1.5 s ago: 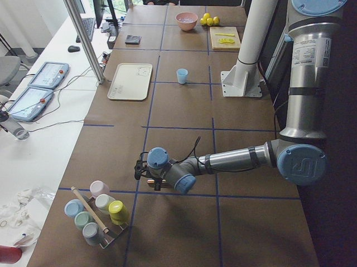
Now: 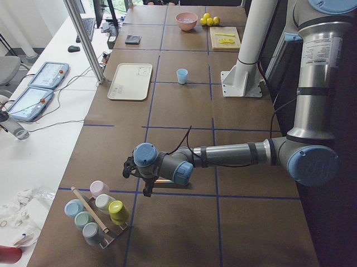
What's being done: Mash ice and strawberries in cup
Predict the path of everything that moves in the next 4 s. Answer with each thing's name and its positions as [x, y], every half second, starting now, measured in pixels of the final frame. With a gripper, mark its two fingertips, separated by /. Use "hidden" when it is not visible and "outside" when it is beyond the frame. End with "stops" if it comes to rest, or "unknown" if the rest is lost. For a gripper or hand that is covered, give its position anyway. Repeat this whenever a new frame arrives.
robot's left gripper: [150, 194]/[156, 175] [157, 194]/[161, 173] stops

